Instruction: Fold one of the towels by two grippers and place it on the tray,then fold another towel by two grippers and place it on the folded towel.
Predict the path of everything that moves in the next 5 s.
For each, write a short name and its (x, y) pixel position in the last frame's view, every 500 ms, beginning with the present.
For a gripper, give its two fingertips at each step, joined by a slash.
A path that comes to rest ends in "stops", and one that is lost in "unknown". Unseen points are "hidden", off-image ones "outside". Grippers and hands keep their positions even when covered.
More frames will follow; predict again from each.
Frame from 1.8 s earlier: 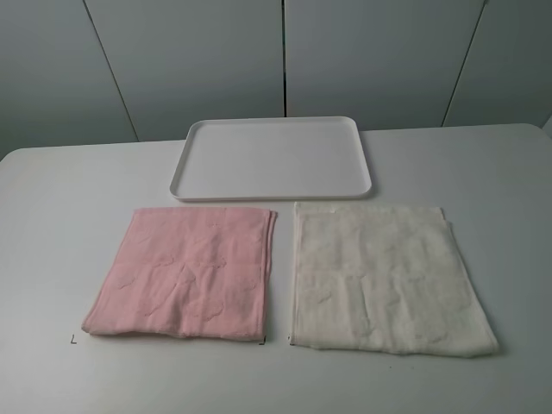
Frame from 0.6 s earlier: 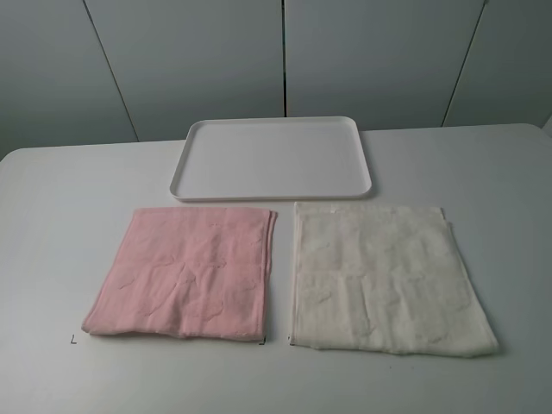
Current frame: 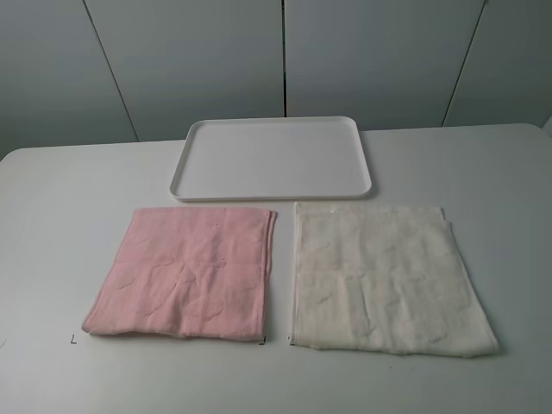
left gripper: outside outside outside outside (47, 259)/(53, 206) (61, 335)/(69, 285) (67, 355)/(77, 307) (75, 359)/(87, 313) stops
right gripper: outside outside outside outside (363, 203)/(405, 140) (277, 308)/(293, 249) (257, 378)/(268, 319) (249, 389)/(261, 332) (247, 384)/(258, 329) (246, 379)/(256, 325) (244, 374)/(254, 321)

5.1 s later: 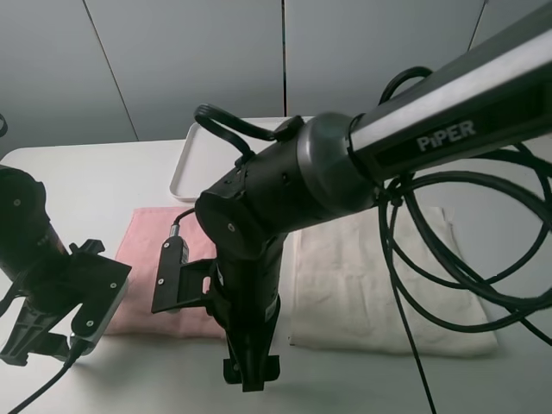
pink towel: (189, 271) (190, 272) (191, 277) (192, 277) (195, 270) (198, 263) (199, 254) (198, 241) (201, 230) (203, 233) (204, 238)
left gripper: (78, 359)/(91, 314) (78, 359)/(91, 314) (79, 358)/(91, 315) (81, 355)/(91, 317) (90, 320)/(96, 293) (99, 285)/(101, 269) (103, 249)/(102, 242) (112, 222)/(110, 215) (128, 211)/(125, 205) (115, 207)/(131, 206) (97, 204)/(135, 209)
right gripper: (245, 375)/(254, 323) (246, 368)/(254, 325) (249, 352)/(250, 345) (245, 351)/(247, 344) (235, 328)/(237, 321) (224, 305)/(226, 299) (217, 274)/(220, 268) (235, 238)/(239, 233) (250, 218)/(255, 215) (249, 232)/(276, 218) (245, 251)/(297, 225)

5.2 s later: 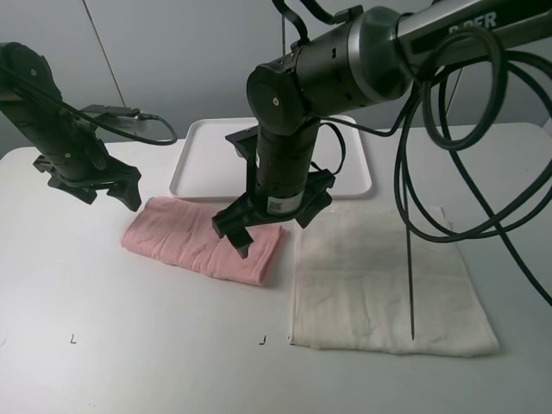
pink towel: (204, 240) (204, 240) (204, 240) (202, 243) (201, 244) (201, 244) (201, 244) (200, 244) (200, 244) (197, 243) (192, 242)
left gripper: (91, 204)/(136, 210) (94, 224)/(138, 231) (95, 230)/(139, 235) (89, 242)/(134, 246) stops
right gripper: (244, 258)/(304, 228) (246, 260)/(305, 229) (244, 257)/(303, 227) (242, 263)/(301, 238) (232, 262)/(289, 251) (227, 260)/(285, 251) (232, 259)/(286, 249) (236, 260)/(283, 251) (241, 261)/(279, 253) (243, 257)/(267, 250) (239, 247)/(245, 244)

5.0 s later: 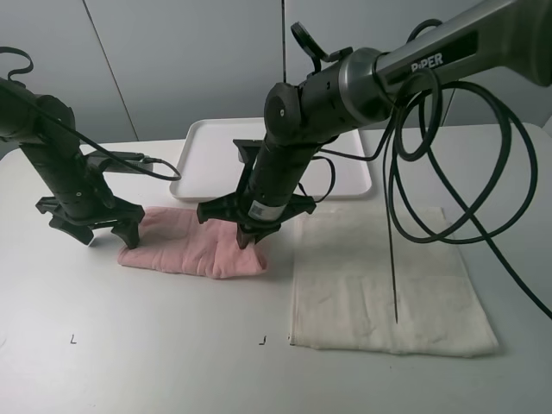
pink towel: (194, 242) (173, 239) (162, 240) (161, 240) (159, 240) (158, 238) (156, 236) (154, 234) (152, 234) (152, 226) (190, 180)
left gripper: (88, 244)/(133, 248) (88, 244)/(133, 248) (88, 244)/(133, 248) (82, 227)/(128, 232) (72, 198)/(120, 204) (65, 176)/(115, 184) (61, 160)/(110, 169) (58, 154)/(109, 164) stops
right gripper: (242, 248)/(249, 245) (194, 237)/(201, 234) (165, 229)/(172, 228) (159, 230)/(166, 229) (159, 234)/(166, 234) (140, 226)/(159, 231) (108, 210)/(148, 224) (115, 211)/(154, 225) (149, 224)/(171, 231) (176, 224)/(184, 226) (207, 173)/(214, 175)

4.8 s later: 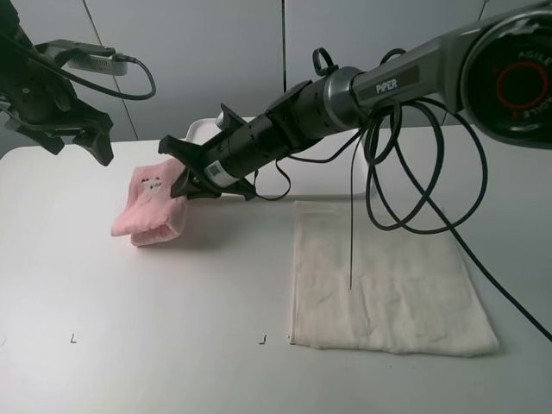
pink towel: (154, 204) (246, 144) (267, 150) (270, 152) stops
left gripper: (57, 154)/(107, 166) (55, 158)/(105, 169) (55, 158)/(105, 169) (83, 163)/(129, 176) (128, 167)/(169, 184) (218, 177)/(246, 201) (266, 233)/(279, 252) (303, 292)/(309, 318) (301, 305)/(302, 339) (298, 318)/(295, 360) (299, 321)/(295, 363)
right gripper: (172, 196)/(179, 198) (260, 139)/(267, 142) (260, 131)/(295, 154) (319, 113)/(363, 129) (378, 110)/(427, 113) (429, 163)/(469, 138) (467, 259)/(475, 200) (491, 325)/(470, 248) (498, 341)/(472, 262) (505, 357)/(474, 276) (500, 367)/(471, 287)

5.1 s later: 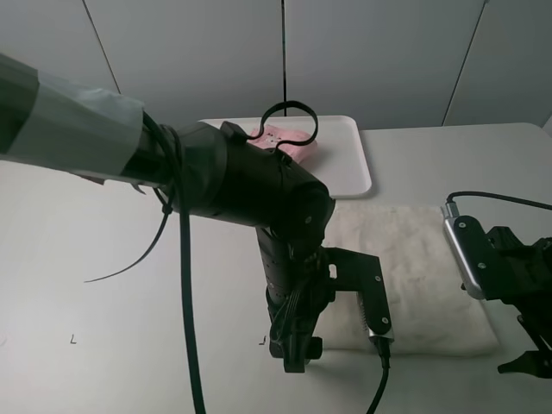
cream towel: (385, 279) (385, 279) (385, 279) (387, 282) (389, 283) (390, 284) (389, 285) (388, 286) (386, 285) (382, 266) (378, 244)
left gripper: (299, 321)/(295, 363) (299, 321)/(295, 363) (299, 321)/(295, 363) (299, 321)/(295, 363) (298, 322)/(294, 364) (300, 325)/(297, 365) (300, 333)/(299, 359) (300, 342)/(300, 352) (308, 338)/(309, 344) (313, 302)/(315, 308) (315, 251)/(319, 256)
right gripper: (498, 369)/(470, 289) (500, 392)/(477, 311) (500, 398)/(478, 318) (492, 377)/(480, 330) (488, 366)/(483, 338) (482, 352)/(482, 341) (480, 348)/(482, 342) (480, 348)/(481, 342) (464, 344)/(465, 335) (446, 303)/(448, 295) (446, 262)/(449, 256)

